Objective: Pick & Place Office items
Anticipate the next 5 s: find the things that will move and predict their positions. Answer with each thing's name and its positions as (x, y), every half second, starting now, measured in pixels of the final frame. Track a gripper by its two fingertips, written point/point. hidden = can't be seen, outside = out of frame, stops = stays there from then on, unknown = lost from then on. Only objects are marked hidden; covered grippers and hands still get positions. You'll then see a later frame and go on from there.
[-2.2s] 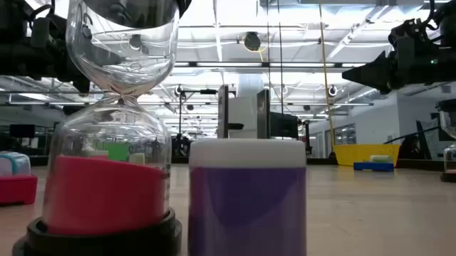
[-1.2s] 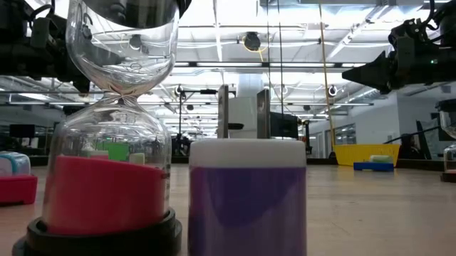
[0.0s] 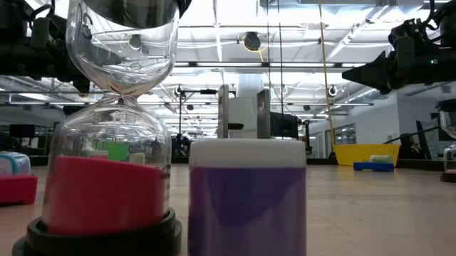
robot's right gripper: (345, 91)/(345, 91) (345, 91)/(345, 91) (345, 91)/(345, 91) (345, 91)/(345, 91) (344, 87)/(344, 87) (344, 71)/(344, 71) (341, 65)/(341, 66) (329, 80)/(329, 80) (322, 92)/(322, 92) (328, 90)/(328, 90) (341, 107)/(341, 107)

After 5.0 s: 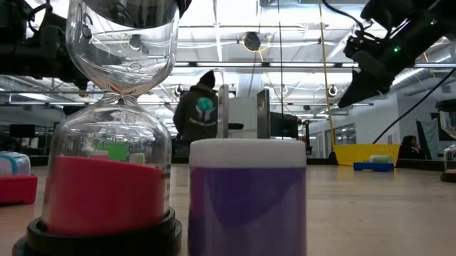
pale green charger plug: (381, 159) (381, 159) (381, 159) (381, 159) (381, 159) (381, 159) (381, 159) (382, 159) (378, 150) (338, 124) (292, 105)
robot's left gripper: (121, 66)/(121, 65) (121, 66)/(121, 66) (121, 66)/(121, 66) (121, 66)/(121, 66) (121, 69)/(121, 69) (121, 70)/(121, 70) (121, 72)/(121, 72) (121, 72)/(121, 72) (121, 73)/(121, 72) (122, 88)/(121, 88) (141, 87)/(139, 77)
robot's right gripper: (341, 107)/(341, 107) (347, 112)/(347, 112) (349, 100)/(349, 100) (366, 113)/(368, 113) (370, 124)/(376, 124) (373, 143)/(383, 140) (378, 157)/(388, 155) (381, 163)/(387, 161) (382, 156)/(386, 154) (331, 124)/(334, 124) (289, 103)/(291, 102)

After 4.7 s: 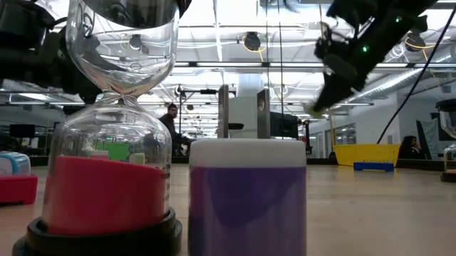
pale green charger plug: (313, 110) (278, 102) (257, 95) (254, 87) (252, 87) (252, 89) (248, 95) (190, 79) (87, 51) hidden hidden
robot's left gripper: (129, 83)/(128, 82) (150, 91)/(148, 74) (202, 88)/(207, 62) (237, 93)/(250, 69) (253, 103)/(268, 81) (258, 98)/(265, 86) (252, 107)/(259, 97) (221, 94)/(225, 86) (101, 69)/(97, 56) outside outside
robot's right gripper: (307, 103)/(310, 104) (268, 101)/(270, 99) (258, 97)/(260, 93) (255, 91)/(256, 86) (254, 89)/(255, 85) (254, 90)/(256, 85) (264, 79)/(272, 65) (280, 91)/(285, 82) (285, 97)/(286, 97) stops

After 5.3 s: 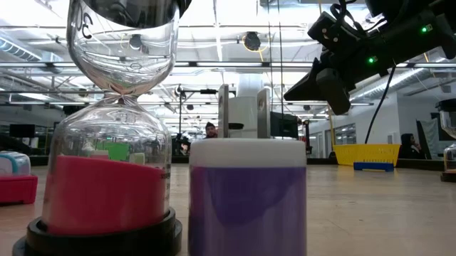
robot's left gripper: outside outside outside outside (143, 30)/(143, 30) (179, 42)/(179, 42) (177, 71)/(177, 71) (128, 80)/(127, 77) (97, 96)/(104, 81) (83, 116)/(85, 109) (83, 123)/(84, 120)
robot's right gripper: (285, 97)/(285, 97) (285, 97)/(285, 97) (285, 98)/(285, 98) (283, 99)/(283, 99) (282, 86)/(282, 86) (287, 88)/(287, 88) (281, 89)/(281, 89) stops

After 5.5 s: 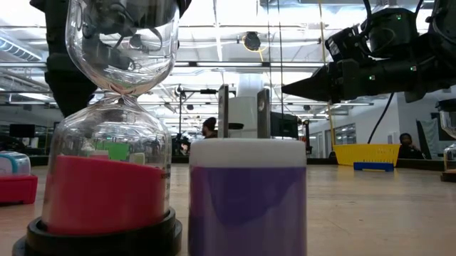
small whitish item: (88, 149) (108, 92) (120, 58) hidden hidden hidden hidden hidden hidden hidden hidden
robot's left gripper: (76, 136)/(76, 135) (106, 91)/(109, 87) (111, 93)/(119, 93) (99, 117)/(110, 119) (105, 127)/(117, 130) (109, 137)/(121, 138) (112, 138)/(124, 139) (111, 142)/(124, 144) (114, 143)/(127, 144) (112, 142)/(129, 144) (115, 123)/(132, 125)

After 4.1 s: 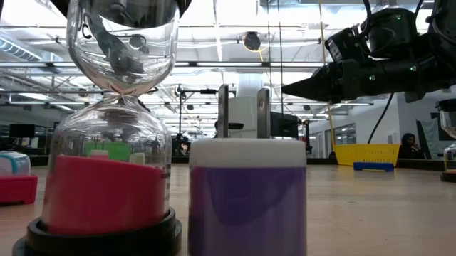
robot's left gripper: (116, 143)/(128, 144) (112, 142)/(129, 144) (116, 117)/(132, 117) (152, 87)/(153, 84) (158, 71)/(158, 71) (147, 82)/(147, 82) (148, 82)/(147, 82) (146, 85)/(146, 84) (147, 88)/(146, 88) stops
robot's right gripper: (282, 89)/(282, 89) (282, 89)/(282, 89) (282, 89)/(282, 89) (282, 89)/(282, 89) (281, 89)/(281, 89) (282, 90)/(282, 90) (275, 119)/(276, 120) (265, 152)/(264, 147) (262, 140)/(262, 142) (256, 149)/(256, 149) (259, 168)/(259, 168)

